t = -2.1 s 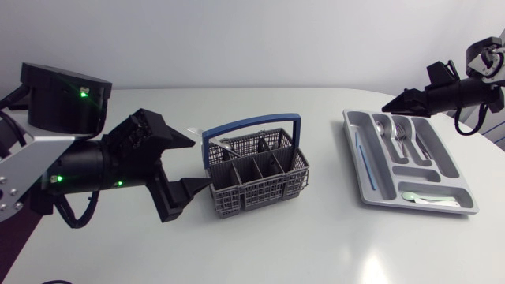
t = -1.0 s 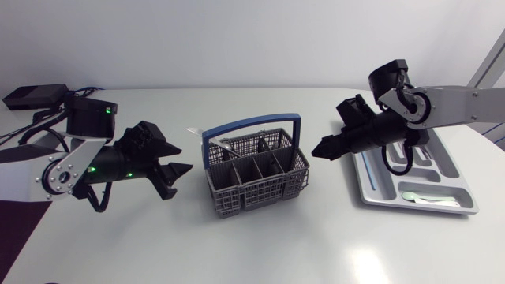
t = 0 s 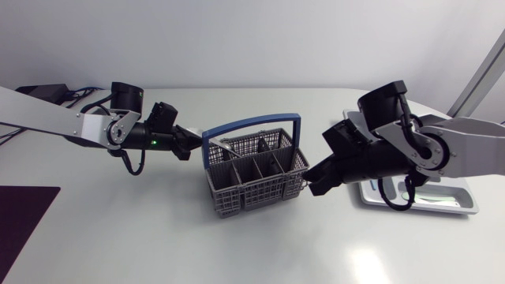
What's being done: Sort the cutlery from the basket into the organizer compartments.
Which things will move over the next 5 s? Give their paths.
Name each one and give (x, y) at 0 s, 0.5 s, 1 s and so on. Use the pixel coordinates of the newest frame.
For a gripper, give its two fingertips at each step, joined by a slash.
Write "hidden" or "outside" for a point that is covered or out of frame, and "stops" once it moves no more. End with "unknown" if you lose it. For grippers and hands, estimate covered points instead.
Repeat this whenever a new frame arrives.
grey cutlery basket with blue handle: (256, 170) (249, 174) (257, 178) (259, 181) (259, 181) (258, 180) (257, 177) (253, 174) (250, 171) stops
metal teaspoon: hidden hidden (245, 152) (245, 154) (245, 154) (241, 156) (236, 159) (228, 166) (223, 171) stops
metal table knife: (223, 147) (218, 158) (232, 185) (234, 190) (234, 190) (243, 191) (256, 192) (269, 186) (276, 174) (280, 166) (281, 165)
small metal spoon: hidden hidden (232, 188) (234, 191) (234, 191) (238, 192) (246, 194) (259, 193) (267, 187) (272, 182) (273, 181)
robot's left gripper: (208, 146)/(208, 146) (208, 169)/(208, 169) (222, 210)/(222, 210) (198, 157)/(198, 157) (213, 129)/(213, 129) (228, 133)/(228, 133) (226, 140)/(226, 140) (202, 168)/(202, 168) (197, 180)/(197, 180) (201, 187)/(201, 187) (189, 167)/(189, 167)
robot's right gripper: (303, 179)/(303, 179) (297, 169)/(297, 169) (282, 139)/(282, 139) (303, 147)/(303, 147) (305, 204)/(305, 204) (290, 229)/(290, 229) (292, 210)/(292, 210) (302, 183)/(302, 183) (298, 157)/(298, 157) (294, 148)/(294, 148) (321, 134)/(321, 134)

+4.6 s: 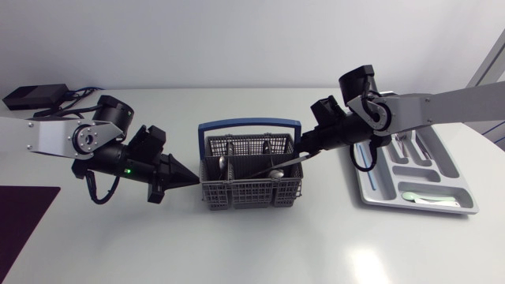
robot's left gripper: (201, 187)/(201, 187) (186, 163)/(186, 163) (208, 173)/(209, 175) (219, 164)/(221, 166) (215, 163)/(227, 173) (217, 167)/(228, 175) (223, 172)/(225, 173) (224, 170)/(224, 170) (219, 160)/(222, 163) (219, 164)/(227, 169) (225, 166)/(231, 170)
robot's right gripper: (294, 148)/(294, 148) (326, 132)/(327, 132) (337, 137)/(341, 136) (339, 139)/(349, 137) (339, 141)/(350, 138) (338, 145)/(349, 141) (337, 148)/(348, 144) (334, 152)/(345, 147) stops

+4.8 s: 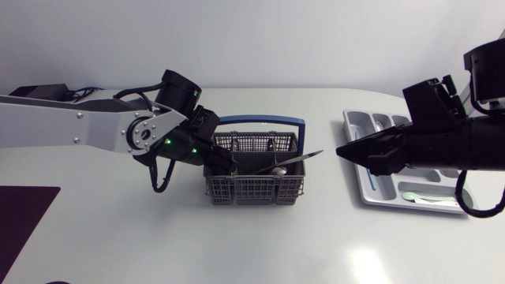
metal teaspoon: hidden hidden (221, 158) (235, 153) (254, 147) (272, 143) (286, 147) (289, 150) (291, 151) (293, 150) (330, 149)
robot's left gripper: (222, 164)/(231, 168) (230, 166)/(231, 166) (221, 158)/(222, 158) (228, 142)/(228, 142) (242, 125)/(242, 126) (274, 135)/(274, 135) (288, 138)/(288, 138) (291, 142)/(292, 142) (292, 143)/(292, 143) (292, 142)/(292, 143) (256, 110)/(264, 106)
robot's right gripper: (335, 154)/(345, 149) (334, 157)/(344, 153) (333, 158)/(343, 153) (324, 161)/(334, 155) (312, 157)/(325, 145) (297, 176)/(307, 155) (290, 173)/(299, 153) (283, 164)/(290, 150) (278, 162)/(280, 158) (280, 159)/(281, 158) (315, 153)/(315, 153)

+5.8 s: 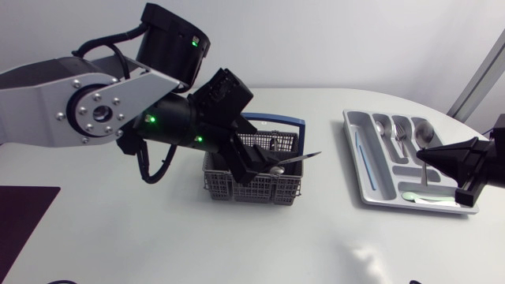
metal teaspoon: (424, 149) (436, 170) (442, 182) (439, 191) (434, 199) (434, 201) (434, 201) (434, 201) (434, 201) (434, 201) hidden
metal table knife: (281, 163) (281, 163) (281, 163) (281, 163) (281, 163) (281, 163) (281, 163) (281, 163) (281, 162) (280, 159) (278, 127)
robot's left gripper: (255, 136)/(277, 170) (257, 138)/(279, 176) (256, 143)/(277, 182) (256, 144)/(276, 182) (260, 143)/(280, 184) (274, 152)/(292, 192) (279, 152)/(293, 182) (280, 157)/(288, 173) (284, 160)/(287, 167) (286, 161)/(286, 161) (283, 129)/(283, 129)
robot's right gripper: (413, 153)/(413, 153) (428, 177)/(428, 177) (434, 189)/(434, 189) (438, 191)/(438, 191) (427, 201)/(430, 196) (426, 203)/(440, 180) (408, 199)/(428, 172) (393, 204)/(413, 175) (387, 208)/(406, 178) (376, 209)/(395, 178) (346, 206)/(365, 175)

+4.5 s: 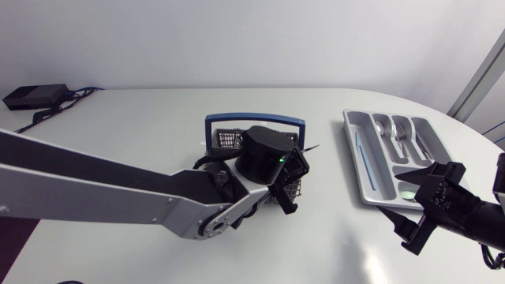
metal table knife: (280, 159) (278, 126) (268, 115) (265, 94) (268, 104) (268, 106) (268, 108) (291, 109) (347, 107) (404, 105) (441, 111)
robot's left gripper: (285, 161)/(285, 161) (284, 128)/(284, 128) (276, 119)/(276, 119) (272, 95)/(272, 95) (275, 102)/(275, 102) (272, 104)/(272, 104) (271, 104)/(273, 105) (240, 66)/(261, 67) (223, 52)/(246, 50) (258, 90)/(283, 104) (270, 110)/(292, 139)
robot's right gripper: (375, 209)/(395, 178) (345, 205)/(365, 174) (319, 179)/(336, 148) (297, 159)/(308, 134) (267, 141)/(276, 124) (258, 136)/(262, 129) (258, 133)/(258, 132) (283, 136)/(283, 136) (326, 140)/(326, 140) (396, 117)/(396, 117) (443, 120)/(444, 120)

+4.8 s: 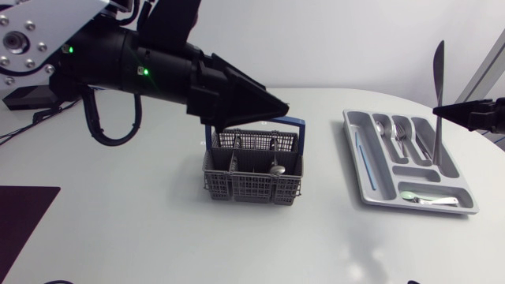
metal table knife: (438, 103) (446, 123) (444, 135) (429, 138) (423, 144) stops
robot's left gripper: (266, 100)/(289, 123) (272, 119)/(293, 153) (273, 128)/(294, 166) (271, 138)/(289, 178) (262, 144)/(279, 186) (246, 159)/(259, 201) (240, 162)/(251, 203) (238, 162)/(249, 203) (238, 161)/(249, 201) (240, 164)/(251, 202) (242, 163)/(255, 200)
robot's right gripper: (431, 112)/(431, 112) (454, 127)/(454, 127) (437, 135)/(438, 136) (428, 145)/(429, 146) (421, 146)/(433, 147) (393, 126)/(409, 129) (345, 137)/(360, 142) (309, 146)/(325, 152) (290, 165)/(306, 170) (279, 165)/(294, 170) (275, 169)/(287, 173)

